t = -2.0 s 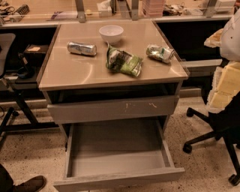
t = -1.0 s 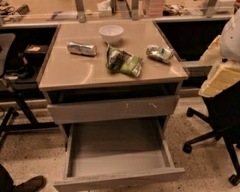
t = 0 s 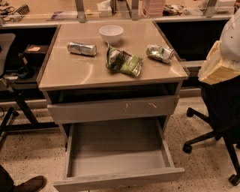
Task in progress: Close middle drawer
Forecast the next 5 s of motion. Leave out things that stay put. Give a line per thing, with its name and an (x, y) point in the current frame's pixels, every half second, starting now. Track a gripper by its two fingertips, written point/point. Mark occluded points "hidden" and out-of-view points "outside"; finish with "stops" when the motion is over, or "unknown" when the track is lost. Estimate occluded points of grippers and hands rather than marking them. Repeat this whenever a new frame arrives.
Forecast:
robot gripper: (199, 76)/(200, 80) (210, 100)/(211, 105) (210, 136)/(211, 141) (206, 144)/(208, 149) (199, 160)/(200, 166) (193, 181)/(195, 185) (190, 188)/(192, 190) (182, 190)/(184, 190) (174, 190)/(175, 190) (169, 190)/(171, 190) (165, 190)/(167, 190)

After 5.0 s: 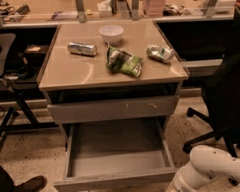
gray wooden drawer: (118, 153) (118, 153) (118, 153) (118, 152) (117, 151) (117, 149) (116, 142) stops
robot gripper: (165, 190)/(167, 190) (159, 187)/(161, 189) (153, 183)/(155, 186) (152, 181)/(154, 185) (151, 179)/(153, 183) (153, 175)/(152, 185) (157, 164)/(149, 190) (155, 169)/(150, 189) (153, 174)/(151, 186) (151, 178)/(152, 183) (148, 173)/(149, 176)

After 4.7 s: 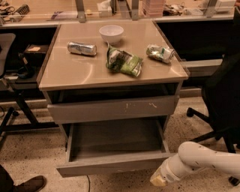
gray wooden drawer: (116, 141) (116, 141) (116, 140) (116, 139) (116, 139) (115, 132) (115, 129) stops
robot gripper: (151, 179)/(152, 183) (147, 170)/(148, 173) (144, 165)/(145, 168) (143, 163)/(144, 166) (143, 163)/(144, 166) (149, 152)/(142, 177) (150, 150)/(141, 180) (148, 154)/(141, 175) (144, 156)/(141, 168) (141, 156)/(141, 161) (139, 154)/(140, 157)

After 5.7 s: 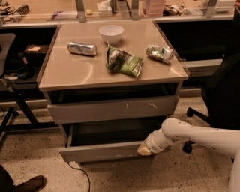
gray wooden drawer: (114, 129) (114, 129) (114, 129) (114, 123) (113, 121) stops
robot gripper: (138, 150)/(139, 153) (139, 149)/(138, 154) (140, 147)/(136, 159) (145, 139)/(136, 164) (145, 138)/(136, 164) (140, 146)/(137, 156) (138, 149)/(139, 152) (137, 145)/(138, 148) (136, 141)/(137, 144) stops

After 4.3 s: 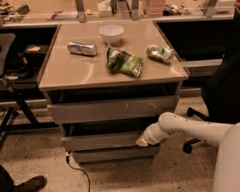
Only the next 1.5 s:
robot gripper: (136, 141)/(138, 144) (136, 141)/(138, 144) (140, 136)/(135, 150) (143, 132)/(133, 156)

